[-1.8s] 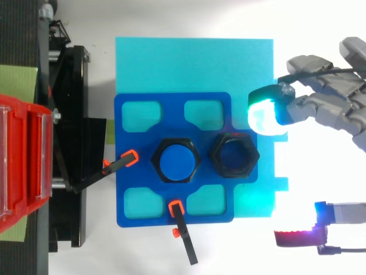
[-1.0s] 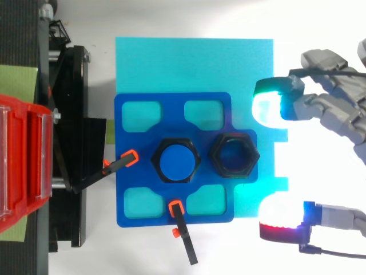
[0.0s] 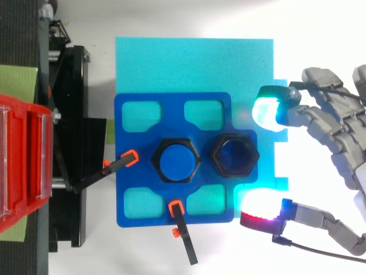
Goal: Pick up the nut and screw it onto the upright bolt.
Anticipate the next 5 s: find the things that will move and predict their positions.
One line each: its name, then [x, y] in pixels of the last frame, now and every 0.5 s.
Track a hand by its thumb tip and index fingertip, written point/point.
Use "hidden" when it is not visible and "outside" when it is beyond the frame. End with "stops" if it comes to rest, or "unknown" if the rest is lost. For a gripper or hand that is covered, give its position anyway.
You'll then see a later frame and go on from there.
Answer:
black hex nut: [234, 155] [234, 155] [234, 155] [235, 157] [236, 160] [236, 160] [235, 169] [271, 153] [277, 118] [222, 101] [191, 115]
five-fingered robot hand: [258, 199]/[265, 118] [248, 203]/[256, 124] [240, 204]/[249, 127] [236, 199]/[245, 124] [235, 193]/[244, 119] [235, 193]/[245, 124] [236, 204]/[245, 137] [274, 193]/[283, 114] [282, 163]/[287, 73] [229, 145]/[230, 57] [199, 156]/[197, 73]

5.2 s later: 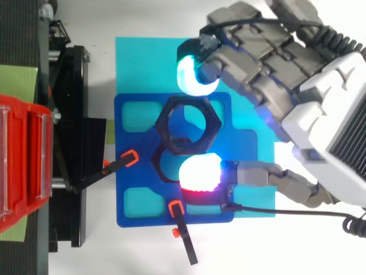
black hex nut: [188, 125] [182, 149] [175, 164] [171, 167] [173, 165] [173, 170] [173, 170] [177, 164] [176, 163] [175, 161] [175, 160]
five-fingered robot hand: [197, 166]/[194, 84] [192, 188]/[187, 109] [185, 202]/[178, 126] [181, 204]/[174, 129] [182, 203]/[176, 128] [181, 207]/[172, 133] [181, 207]/[172, 133] [186, 201]/[178, 127] [187, 198]/[178, 123] [188, 196]/[177, 119] [188, 194]/[176, 116]

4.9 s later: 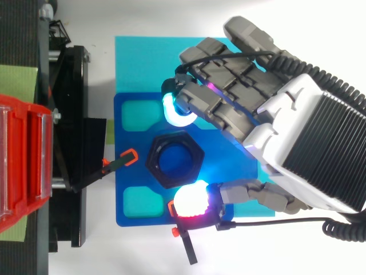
five-fingered robot hand: [188, 194]/[177, 116] [184, 197]/[167, 113] [171, 209]/[148, 108] [160, 235]/[134, 125] [153, 250]/[129, 148] [154, 244]/[134, 157] [158, 212]/[144, 141] [159, 186]/[156, 128] [157, 175]/[160, 119] [144, 205]/[129, 129] [143, 233]/[122, 155]

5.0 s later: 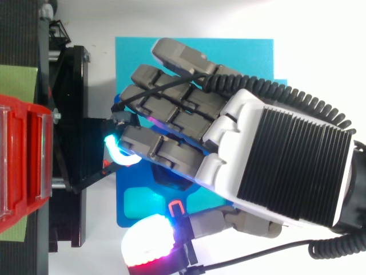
five-fingered robot hand: [143, 233]/[122, 155] [146, 226]/[129, 153] [148, 218]/[136, 151] [151, 197]/[139, 133] [154, 175]/[143, 115] [146, 205]/[117, 127] [148, 241]/[116, 163] [151, 240]/[127, 170] [156, 215]/[141, 154] [162, 179]/[158, 127] [161, 166]/[157, 115]

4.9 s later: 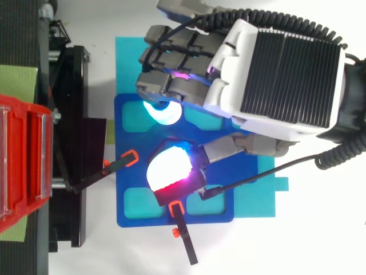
five-fingered robot hand: [164, 163]/[164, 115] [152, 180]/[130, 117] [151, 196]/[133, 133] [151, 213]/[136, 149] [156, 202]/[142, 145] [161, 179]/[155, 129] [155, 185]/[139, 120] [149, 213]/[129, 137] [147, 237]/[124, 156] [153, 231]/[126, 151] [158, 227]/[130, 151]

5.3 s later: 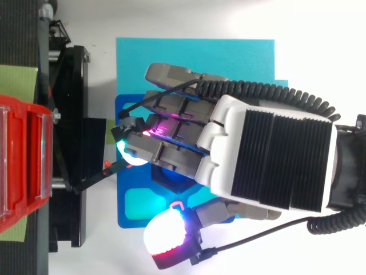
five-fingered robot hand: [160, 226]/[133, 156] [166, 203]/[144, 142] [172, 186]/[158, 133] [162, 188]/[129, 113] [156, 218]/[116, 137] [155, 243]/[113, 161] [161, 236]/[121, 158] [167, 227]/[131, 153] [171, 208]/[146, 141] [176, 190]/[161, 128] [178, 179]/[170, 121]

